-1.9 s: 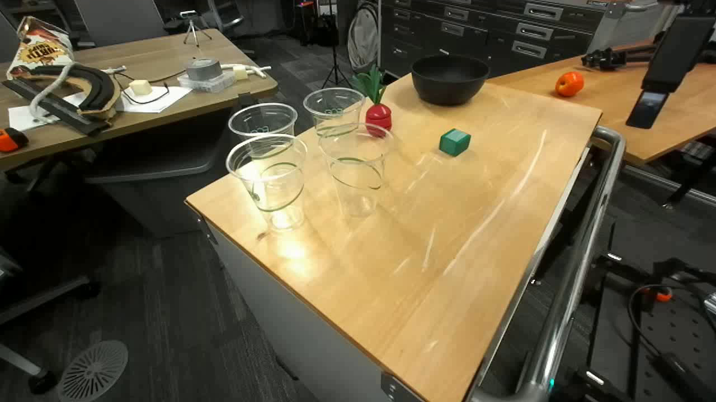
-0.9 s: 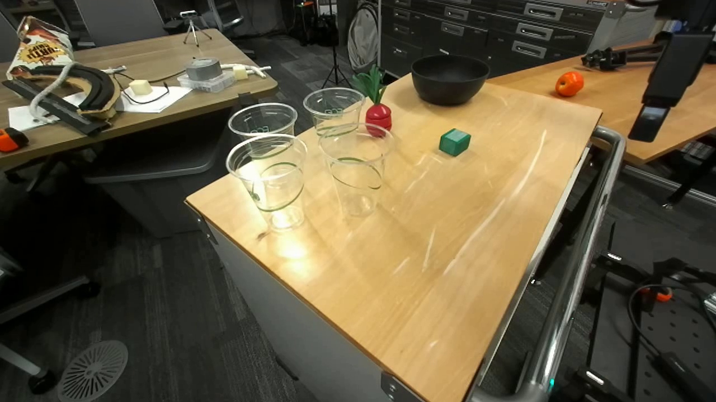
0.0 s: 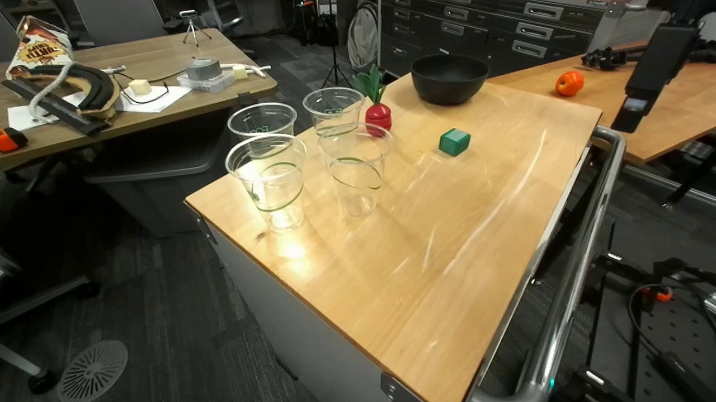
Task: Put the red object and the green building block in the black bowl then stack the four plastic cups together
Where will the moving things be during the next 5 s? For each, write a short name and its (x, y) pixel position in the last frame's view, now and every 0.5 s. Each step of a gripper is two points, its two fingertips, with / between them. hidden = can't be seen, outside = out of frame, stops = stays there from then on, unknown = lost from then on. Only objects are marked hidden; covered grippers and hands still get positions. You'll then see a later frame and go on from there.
red toy radish with green leaves: (376, 105) (376, 105) (376, 105) (376, 105) (376, 105) (376, 105) (376, 105) (378, 102) (409, 53) (463, 22) (459, 45)
gripper: (635, 115)/(621, 131) (576, 37)/(550, 58) (519, 33)/(494, 60) (498, 27)/(475, 53) (422, 24)/(394, 45) (390, 58)/(362, 76) (391, 75)/(370, 86) (381, 90)/(376, 91) (403, 49)/(402, 50) outside (465, 41)/(463, 41)

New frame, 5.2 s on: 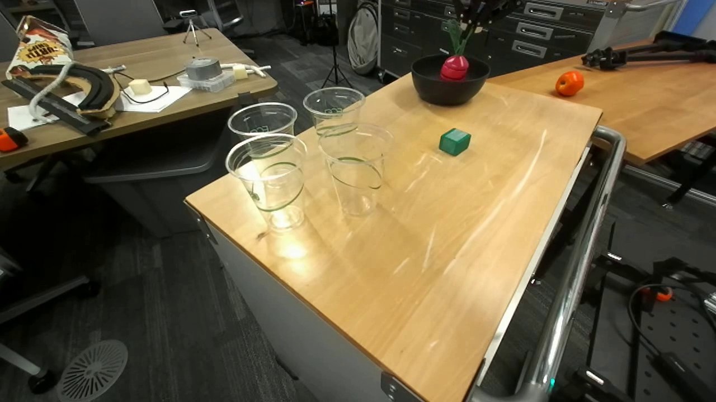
red toy radish with green leaves: (455, 56) (444, 66) (450, 70) (452, 70) (453, 70) hidden hidden hidden hidden (453, 70) (453, 70)
green building block: (454, 142) (454, 142) (454, 142) (454, 142) (454, 142) (454, 142) (454, 142) (454, 142) (454, 142) (451, 86) (453, 36)
gripper: (464, 44)/(463, 44) (479, 51)/(462, 47) (513, 28)/(467, 23) (490, 55)/(442, 54) (542, 83)/(505, 91) (540, 76)/(500, 84) (499, 95)/(465, 111) (471, 125)/(441, 143) (459, 142)/(441, 153) (444, 107)/(429, 112) (464, 5)/(446, 3)

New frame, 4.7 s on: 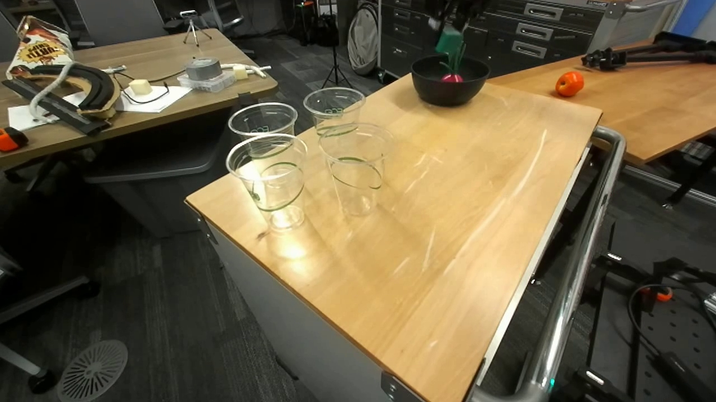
gripper: (449, 43)/(432, 43) (463, 23)/(445, 21) (451, 58)/(432, 56) (454, 65)/(422, 61) (465, 47)/(421, 41) (477, 45)/(433, 43) outside/(404, 6) (373, 29)/(339, 45) (366, 66)/(339, 84) (369, 83)/(349, 101) (364, 107)/(357, 114)

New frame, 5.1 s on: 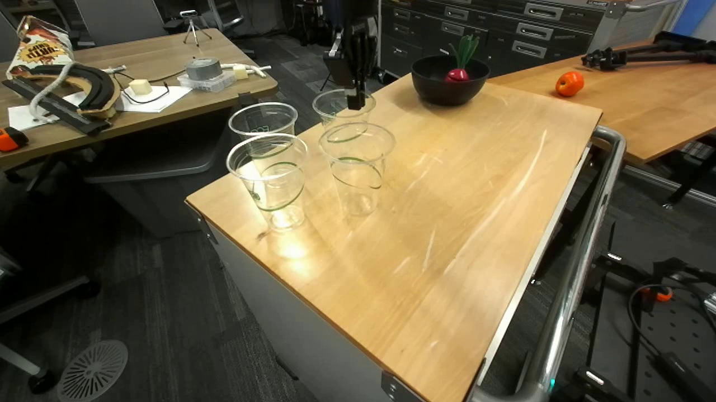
clear plastic cup: (345, 126) (328, 84) (355, 25) (390, 25) (373, 71) (363, 108) (367, 160) stops
gripper: (359, 107)/(355, 110) (340, 65)/(338, 65) outside outside (379, 44)/(378, 44) (370, 77)/(369, 77) (369, 54)/(361, 51) outside outside stops

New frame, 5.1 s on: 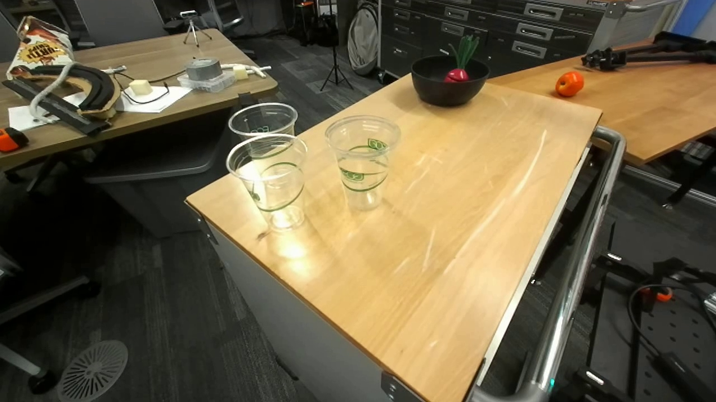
clear plastic cup: (267, 141) (267, 141) (267, 141) (267, 141) (267, 141) (267, 141) (267, 141) (274, 134) (274, 42) (342, 24) (411, 47)
gripper: (418, 0)/outside outside outside (350, 11)/(331, 24) (301, 65)/(280, 85) (300, 84)/(281, 106) (297, 104)/(285, 118) (284, 111)/(282, 113) (287, 10)/(286, 10) outside (405, 8)/(407, 6)

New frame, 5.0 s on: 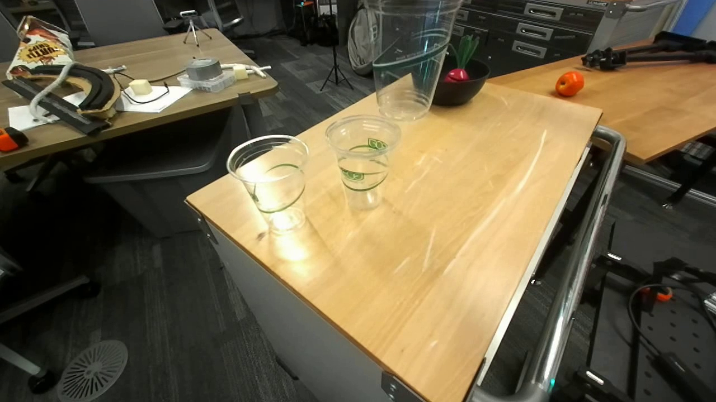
clear plastic cup: (411, 47) (388, 77) (373, 82) (369, 116) (365, 150) stops
clear plastic cup: (274, 182) (274, 182) (274, 182) (274, 182) (274, 182) (274, 182) (274, 182) (276, 182) (281, 183) (278, 161) (266, 132)
gripper: (405, 8)/(407, 6) (382, 49)/(383, 48) (371, 45)/(371, 44) (353, 59)/(353, 58) (353, 51)/(354, 49) (288, 9)/(282, 16) (294, 18)/(289, 26) (291, 101)/(290, 120) (294, 145)/(295, 162) (280, 153)/(280, 156) (273, 47)/(273, 48)

